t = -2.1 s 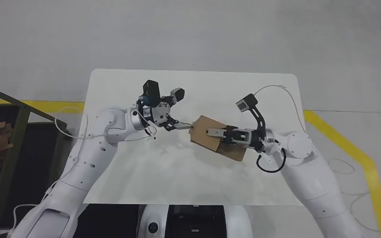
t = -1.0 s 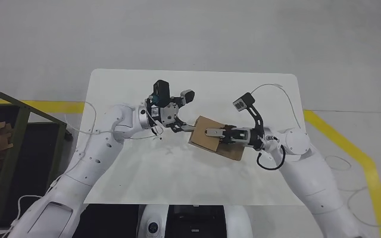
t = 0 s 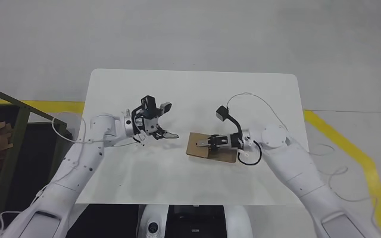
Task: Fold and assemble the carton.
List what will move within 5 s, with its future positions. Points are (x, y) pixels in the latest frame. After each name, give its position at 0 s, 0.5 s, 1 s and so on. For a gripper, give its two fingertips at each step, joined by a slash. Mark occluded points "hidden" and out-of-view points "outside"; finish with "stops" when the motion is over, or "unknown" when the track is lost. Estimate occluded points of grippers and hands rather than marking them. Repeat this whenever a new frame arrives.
brown cardboard carton: (210, 148) (209, 144) (207, 140) (209, 142) (210, 143) (209, 141) (206, 140) stops
robot's left gripper: (171, 104)/(178, 138) (176, 115)/(179, 149) (178, 118)/(179, 152) (184, 120)/(185, 154) (191, 123)/(192, 157) (194, 121)/(194, 154) (189, 113)/(191, 147) (187, 116)/(188, 148) (189, 116)/(189, 148) stops
robot's right gripper: (196, 144)/(196, 144) (194, 140)/(194, 140) (197, 133)/(201, 141) (204, 134)/(204, 143) (209, 136)/(205, 143) (208, 131)/(203, 140) (210, 129)/(205, 137) (202, 130)/(201, 133) (213, 133)/(212, 137) (211, 133)/(212, 135) (208, 137)/(208, 137)

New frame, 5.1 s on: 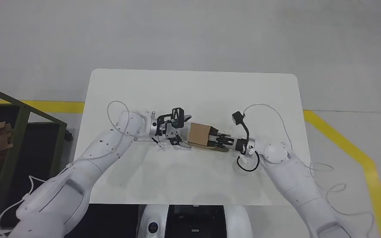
brown cardboard carton: (206, 137) (205, 138) (205, 138) (206, 136) (208, 136) (208, 136) (213, 139) (219, 142) (219, 142) (217, 142) (216, 141)
robot's left gripper: (191, 117)/(190, 149) (194, 117)/(193, 149) (194, 118)/(193, 150) (198, 118)/(195, 150) (201, 118)/(197, 150) (202, 118)/(198, 150) (193, 115)/(191, 146) (193, 115)/(191, 147) (197, 116)/(193, 149) (207, 121)/(199, 157) (208, 120)/(200, 156)
robot's right gripper: (206, 137)/(206, 137) (204, 136)/(204, 136) (201, 137)/(201, 137) (199, 134)/(199, 134) (197, 132)/(197, 132) (196, 131)/(196, 132) (205, 136)/(205, 136) (208, 138)/(208, 138) (208, 139)/(208, 139) (205, 138)/(205, 138) (205, 138)/(205, 138)

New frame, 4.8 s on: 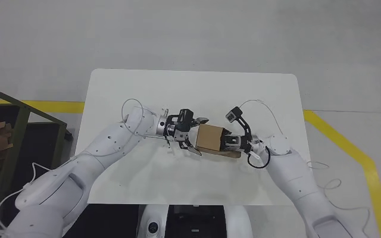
robot's left gripper: (208, 120)/(201, 156) (206, 120)/(199, 156) (207, 122)/(200, 156) (207, 122)/(199, 157) (208, 124)/(200, 157) (200, 117)/(194, 153) (190, 119)/(185, 154) (190, 120)/(185, 155) (194, 120)/(190, 154) (199, 122)/(195, 154) (200, 121)/(196, 153)

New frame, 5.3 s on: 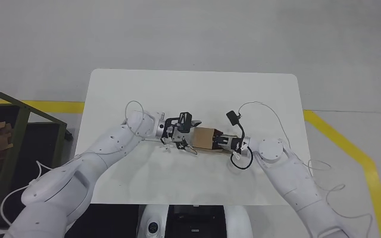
robot's right gripper: (203, 138)/(203, 138) (203, 138)/(203, 138) (212, 135)/(212, 135) (225, 141)/(225, 141) (217, 146)/(217, 146) (208, 145)/(208, 145) (215, 140)/(215, 140) (217, 136)/(217, 136) (207, 138)/(207, 138) (202, 137)/(202, 138) (216, 137)/(216, 137)

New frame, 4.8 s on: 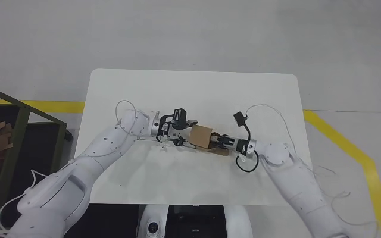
robot's right gripper: (208, 137)/(208, 137) (220, 145)/(220, 145) (210, 144)/(210, 144) (204, 141)/(204, 141) (202, 139)/(202, 139) (212, 141)/(212, 141) (225, 145)/(227, 146) (226, 143)/(228, 146) (222, 146)/(225, 148) (216, 145)/(219, 148) (213, 142)/(216, 144)

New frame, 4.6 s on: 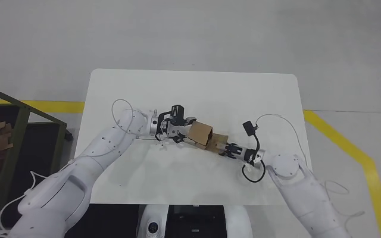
robot's right gripper: (216, 144)/(218, 147) (212, 141)/(215, 143) (209, 139)/(211, 142) (210, 137)/(211, 140) (210, 137)/(211, 140) (211, 136)/(212, 139) (209, 136)/(211, 139) (209, 136)/(211, 138) (212, 139)/(213, 140) (210, 140)/(211, 140) (208, 138)/(209, 139)

